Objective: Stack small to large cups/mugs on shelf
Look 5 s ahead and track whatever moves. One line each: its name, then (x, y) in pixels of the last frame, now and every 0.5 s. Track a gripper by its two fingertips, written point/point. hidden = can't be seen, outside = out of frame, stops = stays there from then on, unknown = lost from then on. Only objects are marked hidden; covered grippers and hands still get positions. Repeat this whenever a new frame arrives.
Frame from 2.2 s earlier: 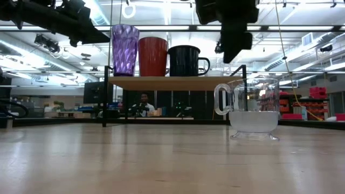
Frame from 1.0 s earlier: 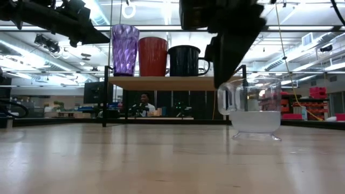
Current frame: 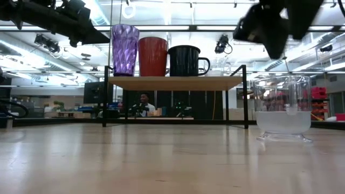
robot's right gripper: (304, 42)/(282, 61) (273, 42)/(256, 59) (326, 72)/(305, 82) outside/(344, 69) outside (237, 7)/(237, 20) (228, 32)/(230, 43) (233, 38)/(237, 51) (263, 54)/(266, 62) (249, 30)/(243, 46) (294, 74)/(271, 82)

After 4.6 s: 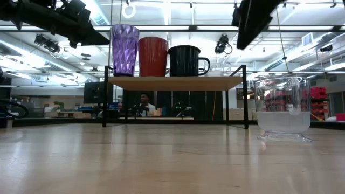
clear plastic mug: (282, 108) (282, 108) (298, 109) (303, 109) stops
robot's right gripper: (249, 32)/(241, 48) (298, 74)/(273, 81) outside/(319, 87) outside/(336, 80) (320, 20)/(303, 33) outside (252, 28)/(251, 37) (266, 59)/(266, 62) (294, 87)/(291, 92) (291, 94)/(287, 98) (280, 96)/(275, 98)

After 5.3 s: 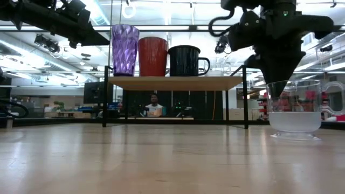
clear plastic mug: (300, 109) (286, 107) (276, 107) (266, 108) (256, 109) (255, 109) (254, 109) stops
robot's right gripper: (278, 96)/(275, 97) (260, 94)/(258, 94) (247, 83)/(247, 84) (228, 90)/(228, 91) (235, 98)/(234, 98) (236, 96)/(230, 96) (233, 90)/(228, 90) (233, 89)/(227, 90) (231, 89)/(225, 90) (232, 74)/(224, 77) (285, 57)/(274, 65)

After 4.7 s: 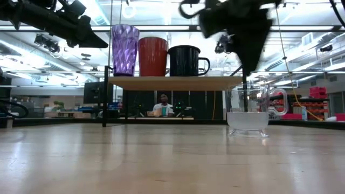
clear plastic mug: (252, 109) (252, 109) (251, 110) (248, 110) (248, 110) (248, 110) (248, 110) (248, 110) (247, 110) (242, 103) (227, 75)
robot's right gripper: (252, 70)/(247, 76) (291, 56)/(279, 63) (294, 86)/(285, 90) (290, 103)/(282, 101) (292, 90)/(283, 91) (237, 53)/(235, 64) (245, 74)/(241, 81) (235, 86)/(234, 87) (243, 94)/(242, 94) (243, 93)/(243, 93) (224, 53)/(224, 53)

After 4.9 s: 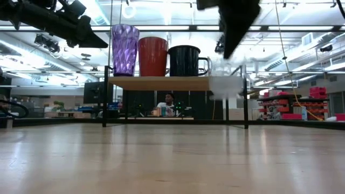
clear plastic mug: (229, 79) (219, 61) (219, 57) (220, 58) (220, 61) (220, 63) stops
robot's right gripper: (229, 63)/(229, 63) (216, 44)/(216, 44) (216, 49)/(216, 49) (218, 41)/(218, 41) (218, 46)/(218, 46) (218, 50)/(218, 50) (217, 53)/(217, 53) (218, 54)/(218, 55) (216, 43)/(216, 46) (224, 17)/(225, 23) (248, 3)/(245, 14)

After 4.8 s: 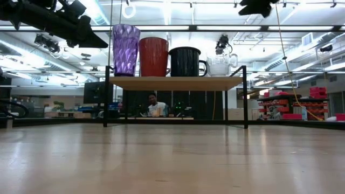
robot's left gripper: (106, 46)/(107, 45) (106, 45)/(107, 45) (106, 46)/(107, 45) (106, 45)/(107, 44) (108, 35)/(109, 33) (103, 56)/(103, 54) (96, 64)/(96, 63) stops
robot's right gripper: (238, 6)/(237, 15) (253, 8)/(249, 19) (267, 27)/(262, 35) (270, 41)/(265, 48) (271, 40)/(265, 47) (276, 34)/(268, 44) (275, 30)/(268, 40) stops

